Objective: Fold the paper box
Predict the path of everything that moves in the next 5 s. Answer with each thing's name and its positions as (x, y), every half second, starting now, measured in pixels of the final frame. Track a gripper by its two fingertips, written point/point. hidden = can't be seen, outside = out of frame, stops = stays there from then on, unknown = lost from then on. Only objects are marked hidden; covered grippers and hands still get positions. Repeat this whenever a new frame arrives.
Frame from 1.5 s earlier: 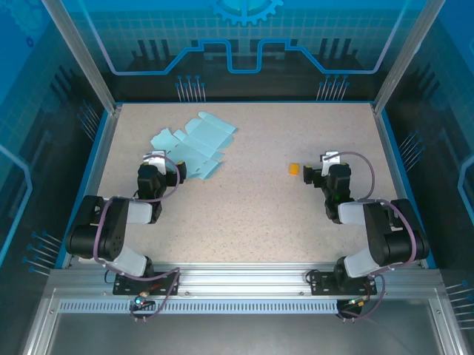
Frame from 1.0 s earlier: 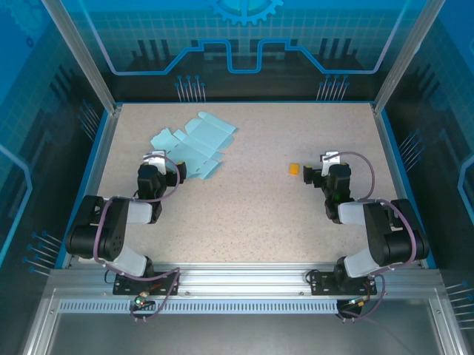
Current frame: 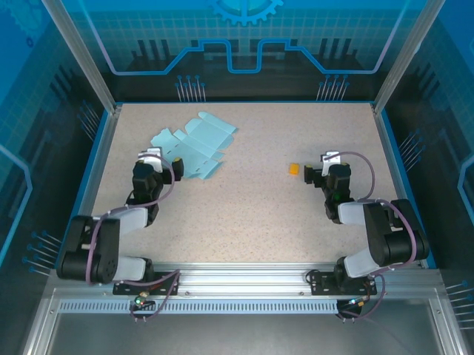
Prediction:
light blue paper box: (194, 146) (194, 146) (194, 146) (194, 146) (196, 145) (207, 147) (215, 131) (233, 111) (237, 130) (242, 149) (241, 154)
robot's left gripper: (151, 159)/(176, 159) (150, 161)/(173, 153) (160, 180)/(177, 169) (169, 175)/(179, 168) (175, 170)/(180, 166) (179, 164)/(179, 163) (184, 131)/(184, 131) (201, 111)/(201, 112) (207, 122)/(207, 122) (220, 133)/(220, 134) (226, 138)/(226, 139)
robot's right gripper: (311, 165)/(337, 164) (314, 146)/(342, 146) (278, 161)/(304, 156) (271, 165)/(296, 158) (270, 168)/(295, 162) (271, 168)/(296, 161) (266, 147)/(290, 133) (263, 130)/(284, 107) (272, 123)/(293, 94) (265, 132)/(278, 104) (265, 132)/(267, 125)

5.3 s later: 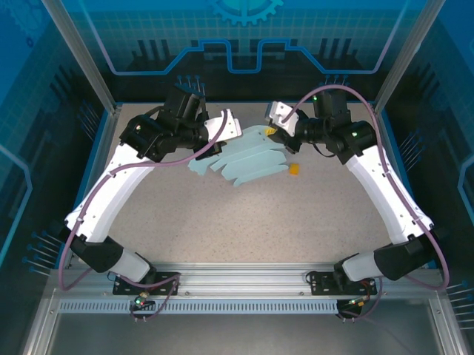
light blue paper box: (239, 153) (244, 154) (249, 155) (247, 154) (245, 152) (246, 156) (247, 163) (248, 166) (248, 167) (249, 170) (249, 175)
robot's left gripper: (225, 138)/(226, 138) (220, 128)/(228, 147) (192, 134)/(210, 149) (199, 137)/(211, 148) (211, 140)/(214, 144) (215, 146)/(216, 147) (219, 153)/(219, 154) stops
robot's right gripper: (266, 131)/(267, 130) (276, 130)/(276, 129) (286, 134)/(287, 134) (286, 132)/(287, 131) (289, 127)/(289, 127) (287, 133)/(295, 122) (279, 134)/(287, 111) (267, 138)/(268, 124) (267, 139)/(267, 132) (267, 136)/(267, 135) (264, 140)/(264, 139)

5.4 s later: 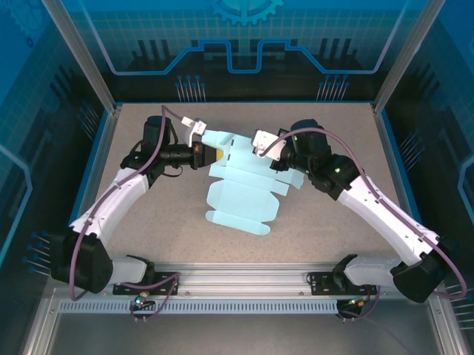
robot's left gripper: (222, 153)/(222, 153) (224, 146)/(225, 147) (213, 132)/(220, 134) (216, 156)/(225, 157) (248, 187)/(255, 189) (251, 189)/(256, 190) (252, 189)/(256, 191) (252, 189)/(257, 191) (245, 185)/(253, 189) (244, 191)/(251, 195) (248, 190)/(253, 192)
robot's right gripper: (265, 143)/(265, 142) (268, 139)/(268, 138) (271, 149)/(272, 149) (274, 157)/(275, 157) (275, 160)/(275, 160) (275, 162)/(276, 162) (268, 166)/(269, 166) (262, 172)/(263, 172) (269, 171)/(269, 170) stops

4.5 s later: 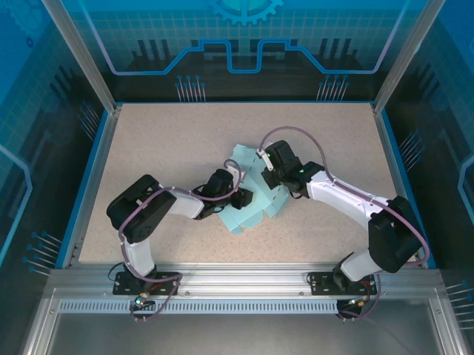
robot's left gripper: (244, 191)/(251, 195) (248, 190)/(253, 192) (248, 190)/(253, 192) (247, 190)/(253, 193) (244, 189)/(251, 192) (234, 188)/(243, 190) (221, 169)/(232, 172) (228, 154)/(239, 157) (234, 152)/(243, 155) (239, 151)/(247, 153) (245, 153)/(252, 155)
robot's right gripper: (271, 169)/(272, 169) (268, 171)/(268, 171) (263, 175)/(263, 175) (269, 171)/(270, 171) (268, 169)/(268, 169) (265, 169)/(266, 169) (268, 168)/(269, 167) (271, 161)/(271, 161) (268, 164)/(268, 163) stops

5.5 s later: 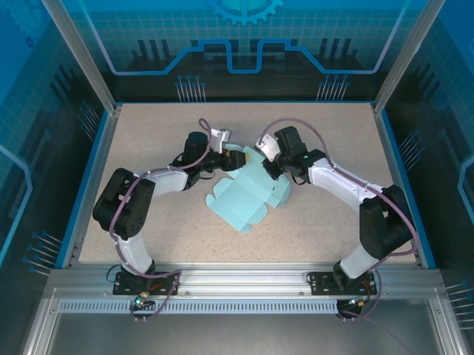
robot's left gripper: (241, 155)/(248, 157) (224, 165)/(233, 166) (223, 169)/(232, 172) (226, 169)/(236, 172) (229, 171)/(239, 174) (236, 170)/(245, 175) (241, 175)/(249, 179) (239, 175)/(248, 179) (226, 167)/(236, 171) (211, 162)/(222, 164) (201, 165)/(213, 165)

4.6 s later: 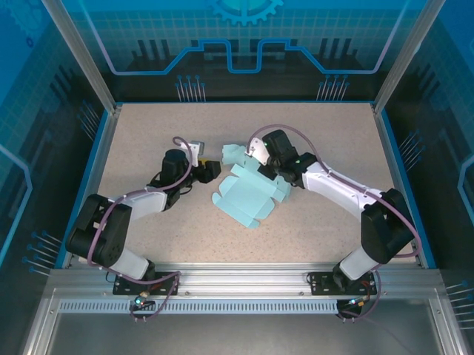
robot's left gripper: (208, 161)/(220, 163) (200, 165)/(212, 165) (195, 165)/(207, 164) (192, 156)/(204, 154) (193, 156)/(205, 155) (196, 154)/(208, 152) (202, 154)/(214, 151) (212, 163)/(222, 161) (216, 166)/(226, 166) (222, 169)/(230, 170) (226, 166)/(234, 169)
robot's right gripper: (265, 159)/(265, 158) (261, 157)/(261, 156) (254, 156)/(254, 156) (254, 158)/(254, 158) (258, 162)/(258, 162) stops

